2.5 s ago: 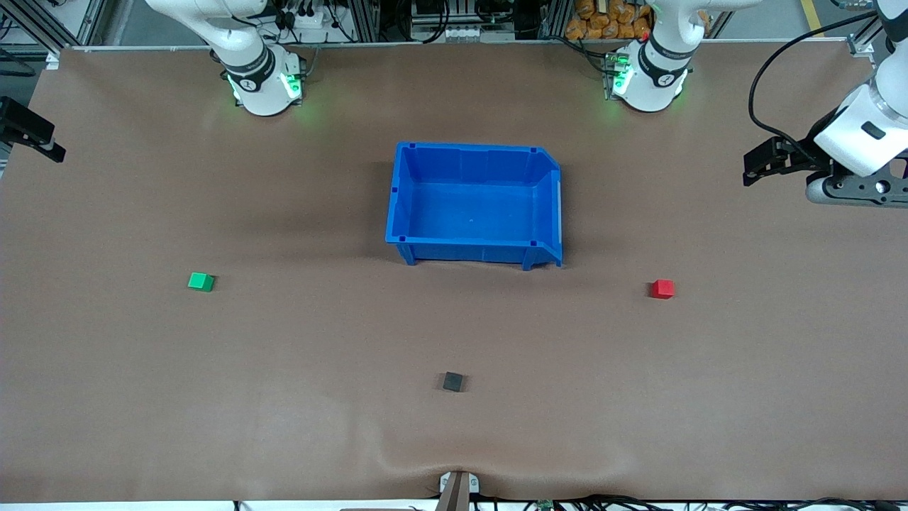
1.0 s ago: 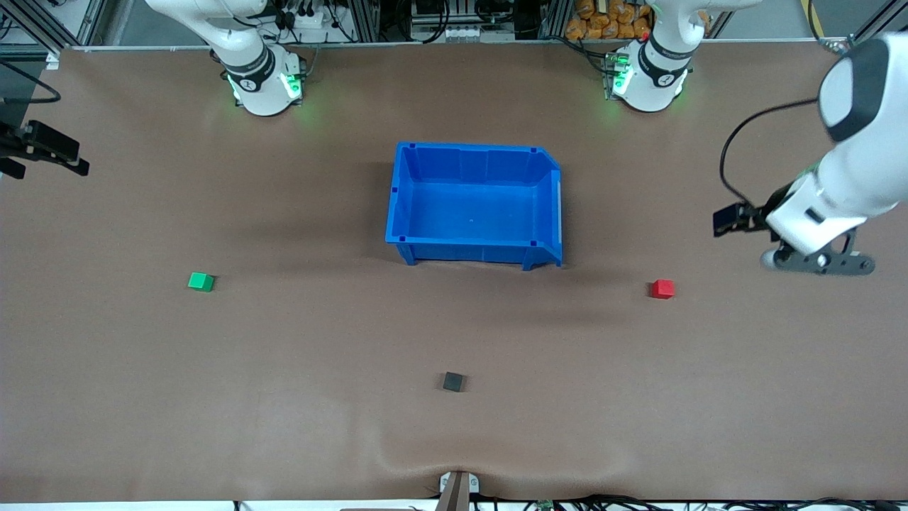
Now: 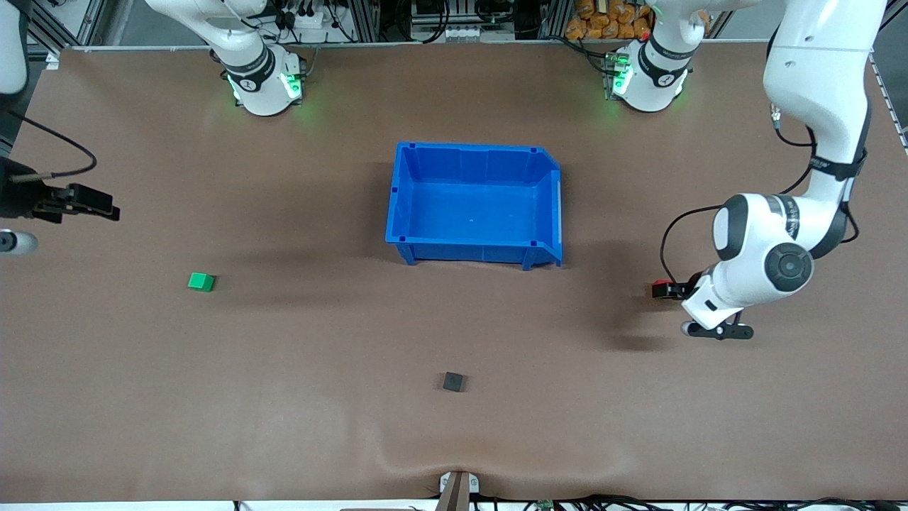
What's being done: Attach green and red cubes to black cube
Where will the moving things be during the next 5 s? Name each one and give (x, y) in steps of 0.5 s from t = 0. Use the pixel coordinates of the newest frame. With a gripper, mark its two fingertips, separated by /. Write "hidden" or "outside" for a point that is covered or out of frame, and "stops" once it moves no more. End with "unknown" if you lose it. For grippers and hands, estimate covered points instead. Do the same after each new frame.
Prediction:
green cube: (201, 282) (201, 282) (201, 282) (201, 282) (201, 282) (201, 282) (201, 282) (201, 282) (202, 283) (204, 289) (214, 299)
red cube: (661, 288) (661, 288) (659, 291) (628, 332) (583, 373) (526, 395) (493, 398) (480, 390) (465, 380) (462, 381) (446, 375)
black cube: (453, 382) (453, 382) (453, 382) (453, 382) (453, 382) (453, 382) (453, 382) (452, 381) (450, 379) (448, 377) (432, 373)
robot's left gripper: (658, 298)/(697, 300) (648, 296)/(681, 297) (655, 300)/(670, 298) (635, 343)/(648, 334) (584, 386)/(592, 373) (530, 411)/(536, 398) (495, 410)/(501, 398) (484, 402)/(490, 392) (468, 392)/(475, 381) (466, 392)/(473, 382) (447, 385)/(453, 372)
robot's right gripper: (64, 218)/(117, 215) (88, 247)/(138, 245) (109, 268)/(155, 266) (115, 291)/(158, 291) (130, 299)/(172, 299) (148, 298)/(186, 300) (166, 294)/(201, 295) (176, 285)/(210, 286) (191, 283)/(207, 284) (194, 289)/(208, 293) (207, 297)/(221, 302)

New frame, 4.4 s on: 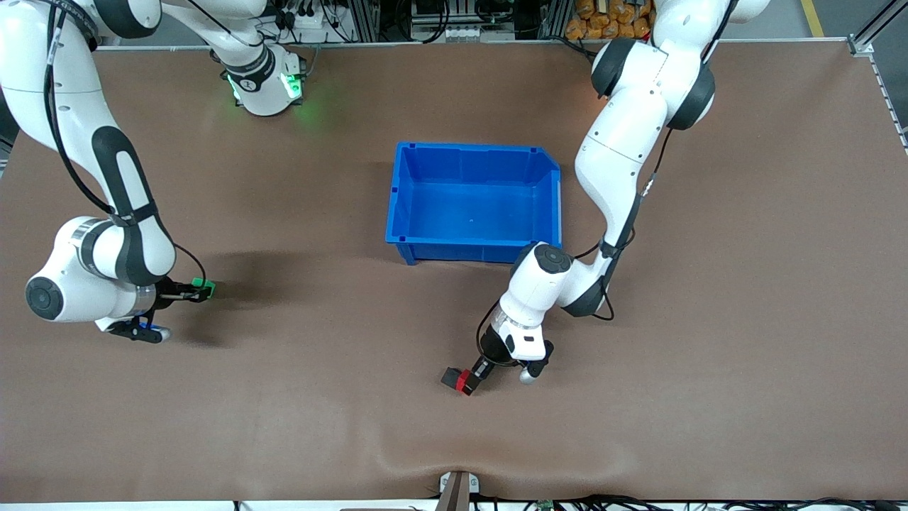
green cube: (203, 287) (210, 298) (232, 301) (261, 304) (279, 315) (308, 333) (336, 353) (358, 369) (377, 369) (395, 369) (406, 367)
red cube: (465, 382) (447, 375) stops
black cube: (451, 378) (433, 373) stops
robot's left gripper: (467, 393)/(474, 383) (451, 386)/(456, 375) (447, 386)/(458, 359) (495, 415)/(504, 378) (582, 434)/(588, 390) (681, 421)/(688, 373) (712, 359)/(736, 323) (713, 273)/(756, 255) (734, 218)/(788, 217) (745, 195)/(806, 198) (769, 179)/(829, 180)
robot's right gripper: (195, 287)/(208, 290) (202, 297)/(215, 302) (223, 297)/(236, 303) (256, 299)/(267, 307) (278, 301)/(287, 312) (307, 327)/(310, 343) (339, 350)/(336, 367) (362, 361)/(355, 378) (383, 362)/(375, 378) (401, 362)/(393, 377) (410, 359)/(402, 375)

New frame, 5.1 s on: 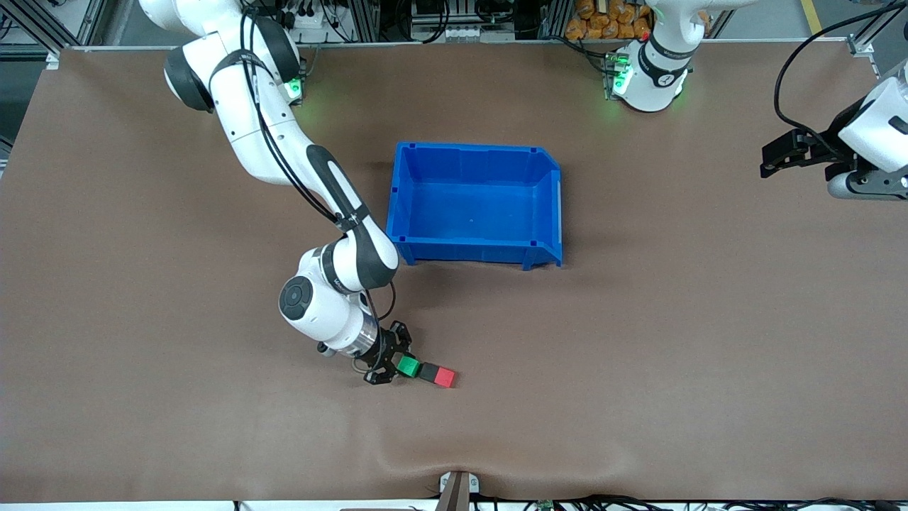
robot's right gripper: (412, 358)/(404, 373) (421, 354)/(414, 369) (422, 352)/(417, 368) (422, 344)/(409, 381) (408, 351)/(394, 391) (383, 362)/(364, 404) (343, 348)/(327, 394) (285, 332)/(273, 383) (230, 301)/(229, 352) (189, 288)/(192, 339) (121, 258)/(137, 299)

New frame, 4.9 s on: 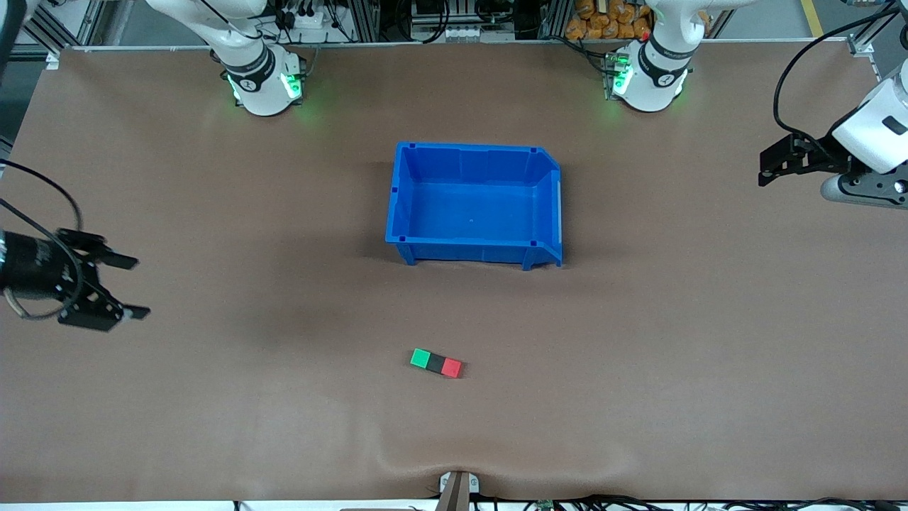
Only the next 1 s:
robot's right gripper: (138, 267)/(148, 313) (62, 230)/(103, 253) (14, 191)/(71, 197)

